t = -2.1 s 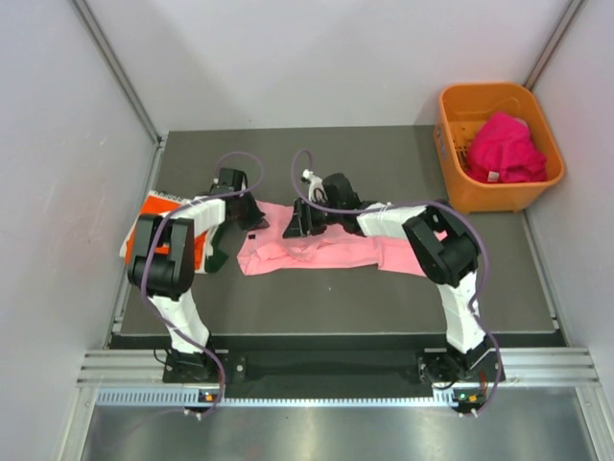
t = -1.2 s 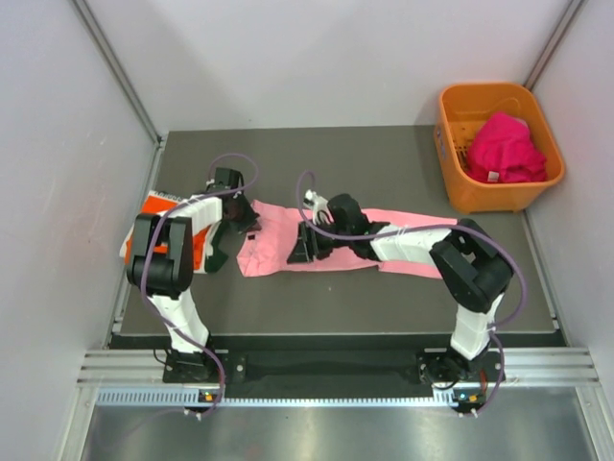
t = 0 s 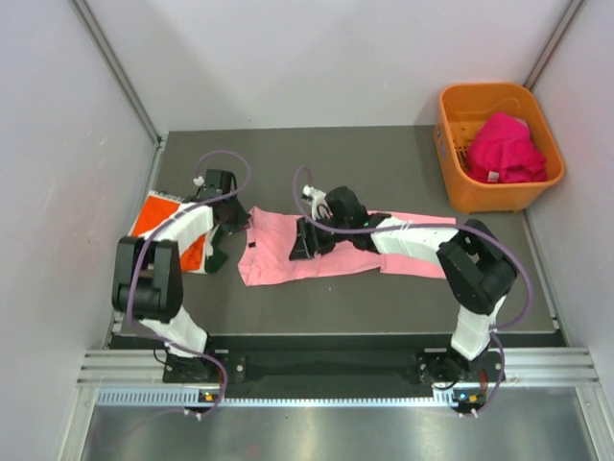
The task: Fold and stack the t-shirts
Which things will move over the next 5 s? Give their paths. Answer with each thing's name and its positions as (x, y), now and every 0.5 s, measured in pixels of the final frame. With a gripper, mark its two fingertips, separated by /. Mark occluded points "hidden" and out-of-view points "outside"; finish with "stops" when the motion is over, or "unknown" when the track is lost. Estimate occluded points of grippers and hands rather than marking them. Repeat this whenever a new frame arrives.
light pink t-shirt: (346, 246) (346, 246) (346, 246) (346, 244) (359, 225) (362, 225) (362, 225) (361, 223) (358, 214) (348, 202) (343, 199)
robot's left gripper: (248, 226)/(248, 226) (231, 234)/(232, 234) (229, 236)/(229, 235) (229, 237)/(230, 237) (230, 239)/(230, 239) (251, 245)/(263, 236) (276, 241)/(289, 229) (289, 205)/(297, 197) (292, 182)/(292, 182) (270, 162)/(270, 162) (270, 161)/(270, 161)
robot's right gripper: (290, 257)/(301, 252) (282, 223)/(296, 218) (289, 226)/(303, 217) (302, 215)/(303, 215) (345, 189)/(348, 189) (354, 190)/(377, 186) (366, 196)/(392, 193) (368, 236)/(393, 231) (371, 267)/(396, 261) (371, 281)/(393, 275) (374, 273)/(386, 269)

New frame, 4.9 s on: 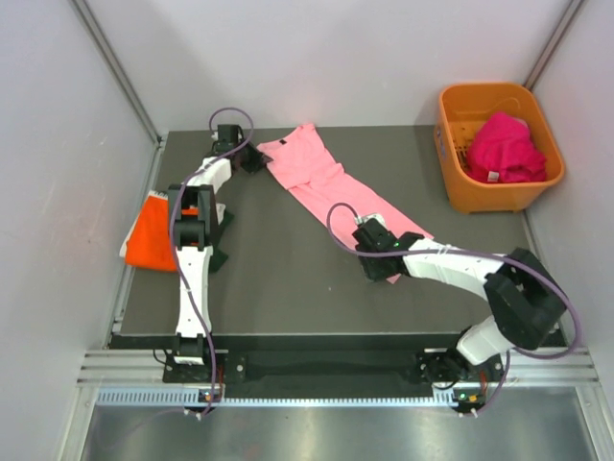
light pink t-shirt: (343, 199) (341, 202) (321, 222) (313, 230) stops
robot's left gripper: (270, 161)/(270, 161) (270, 161)/(270, 161) (271, 162)/(271, 162) (273, 162)/(273, 162) (276, 158)/(277, 157) (263, 172)/(277, 154) (253, 228)/(274, 213) (266, 288)/(278, 282) (284, 309)/(292, 305) (288, 311)/(298, 306) (293, 313)/(293, 313)
robot's right gripper: (373, 275)/(386, 270) (381, 271)/(381, 271) (288, 320)/(302, 309) (312, 238)/(331, 233) (347, 227)/(361, 227) (358, 257)/(371, 256) (364, 284)/(377, 283) (358, 302)/(368, 301) (354, 302)/(356, 302) stops

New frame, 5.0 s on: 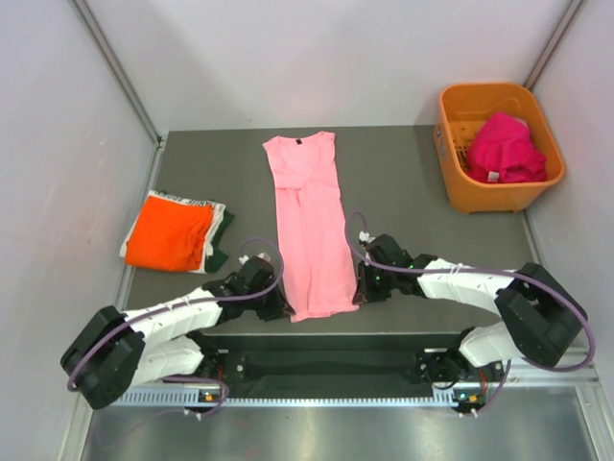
light pink t-shirt: (313, 227) (310, 210) (308, 197) (307, 191) (307, 189) (307, 189) (307, 189) (307, 189) (307, 189) (307, 189) (318, 207)
robot's left gripper: (293, 313)/(293, 313) (298, 279)/(298, 279) (281, 227)/(281, 227) (282, 207)/(282, 207) (278, 204)/(278, 204) (259, 205)/(275, 192) (267, 240)/(278, 231) (274, 246)/(283, 239) (276, 246)/(283, 240) (285, 244)/(285, 244) (293, 258)/(293, 258)
robot's right gripper: (355, 301)/(355, 301) (348, 260)/(349, 260) (341, 208)/(341, 208) (339, 189)/(339, 189) (328, 185)/(336, 185) (341, 201)/(355, 202) (346, 226)/(354, 226) (342, 233)/(349, 234) (344, 235)/(344, 235) (344, 235)/(344, 235) (354, 253)/(354, 253)

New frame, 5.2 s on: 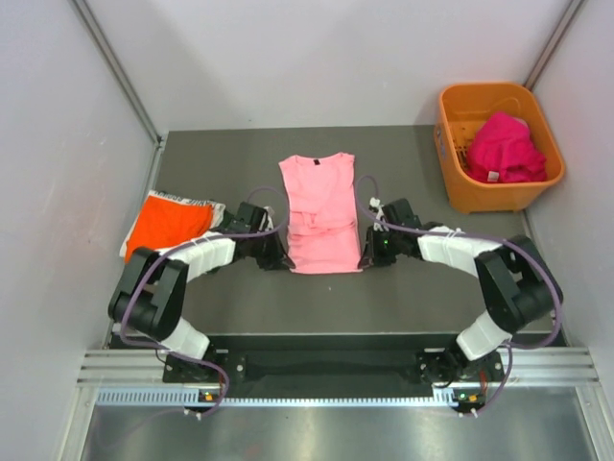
light pink t-shirt: (321, 213) (325, 206) (329, 243) (329, 229) (330, 227) (330, 220) stops
stack of folded orange, white and green t-shirts: (175, 233) (175, 233) (175, 233) (175, 233) (175, 233) (175, 233) (175, 233) (175, 233) (175, 233) (201, 224) (225, 215)
robot's left gripper: (293, 266)/(293, 266) (293, 238)/(293, 238) (295, 290)/(295, 290) (301, 255)/(301, 255) (294, 224)/(294, 224) (293, 197)/(298, 192) (254, 199)/(279, 187) (213, 217)/(233, 215) (213, 226)/(224, 228) (230, 222)/(230, 222) (260, 198)/(273, 196)
robot's right gripper: (360, 265)/(360, 265) (365, 236)/(365, 236) (377, 274)/(377, 274) (379, 242)/(379, 242) (370, 209)/(370, 209) (356, 176)/(366, 178) (363, 196)/(386, 198) (372, 199)/(391, 201) (371, 199)/(390, 201) (371, 202)/(389, 204) (370, 204)/(391, 207)

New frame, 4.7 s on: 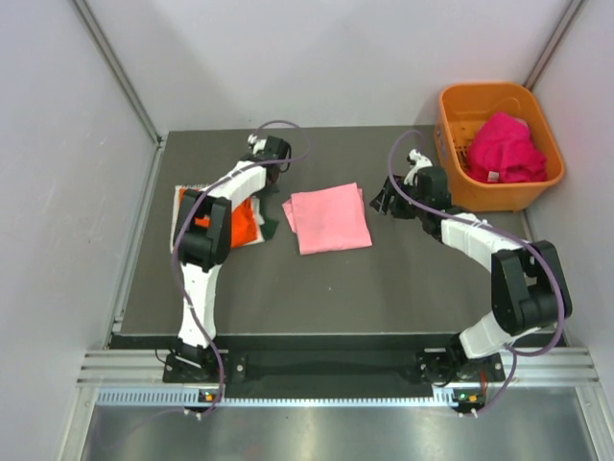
robot's left gripper: (259, 197)/(259, 197) (245, 201)/(272, 195) (248, 208)/(275, 198) (273, 219)/(296, 209) (283, 217)/(301, 208) (286, 212)/(302, 204) (288, 208)/(302, 201) (299, 203)/(299, 203) (297, 211)/(297, 211) stops
robot's right gripper: (372, 203)/(389, 206) (368, 204)/(394, 208) (368, 201)/(387, 207) (355, 196)/(372, 203) (350, 198)/(361, 203) (354, 203)/(355, 204) (355, 203)/(356, 203) (351, 202)/(352, 203) (353, 193)/(353, 193) (354, 204)/(354, 204) (347, 210)/(369, 213)

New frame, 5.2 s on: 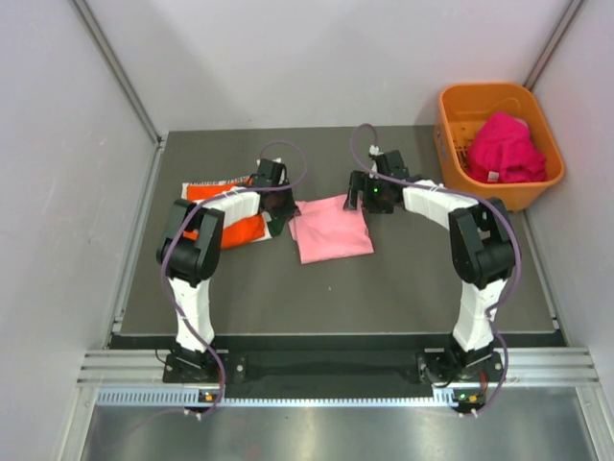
light pink t-shirt: (332, 230) (332, 229) (333, 229) (298, 226) (252, 232) (222, 233) (217, 223) (220, 209) stops
robot's left gripper: (298, 214)/(298, 214) (300, 210)/(300, 210) (299, 211)/(299, 211) (262, 205)/(262, 205) (205, 215)/(205, 215) (175, 216)/(175, 216) (174, 206)/(174, 206) (184, 191)/(184, 191) (166, 180)/(185, 163) (211, 182)/(234, 170) (253, 254)/(279, 250)
robot's right gripper: (346, 208)/(370, 210) (353, 204)/(359, 205) (358, 202)/(359, 202) (331, 200)/(331, 200) (284, 206)/(284, 206) (253, 208)/(253, 208) (245, 199)/(245, 199) (244, 181)/(251, 180) (255, 177)/(282, 173) (353, 187)/(382, 186) (400, 245)/(432, 247)

